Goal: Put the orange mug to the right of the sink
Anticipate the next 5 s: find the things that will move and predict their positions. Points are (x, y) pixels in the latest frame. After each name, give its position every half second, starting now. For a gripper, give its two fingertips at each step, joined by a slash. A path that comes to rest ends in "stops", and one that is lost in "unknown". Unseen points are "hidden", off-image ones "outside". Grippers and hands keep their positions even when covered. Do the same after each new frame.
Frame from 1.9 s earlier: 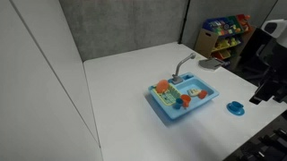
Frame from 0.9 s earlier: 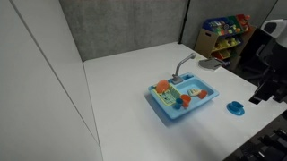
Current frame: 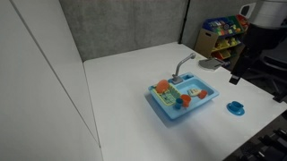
gripper: (245, 71)/(234, 82) (232, 72)/(219, 79) (220, 72)/(207, 78) (217, 72)/(204, 77) (209, 72)/(196, 76) (205, 81)/(193, 85) (200, 86)/(189, 91) (198, 89)/(187, 94) (197, 89)/(186, 95) (196, 91)/(186, 97) (193, 94)/(184, 99)

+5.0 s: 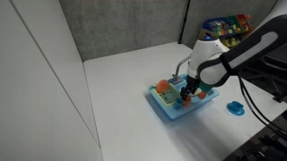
orange mug: (186, 101) (186, 99) (185, 95) (192, 87) (203, 82) (211, 77) (213, 76) (216, 76) (220, 76) (220, 77) (218, 80)
gripper: (193, 94)/(184, 99) (188, 97)/(186, 99) (188, 94)/(187, 95) (195, 87)/(195, 87) (206, 83)/(205, 83) (216, 79)/(215, 79) (216, 78)/(215, 78) (219, 79)/(218, 79) (224, 79)/(223, 79) (225, 80)/(224, 80) (222, 84)/(221, 83)

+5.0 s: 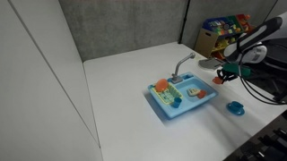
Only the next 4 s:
orange mug: (218, 80) (218, 83) (217, 86) stops
gripper: (222, 84)/(221, 83) (222, 86)/(221, 86) (222, 88)/(219, 87) (226, 86)/(216, 82) (230, 77)/(218, 73) (237, 73)/(223, 71) (241, 69)/(226, 70) stops

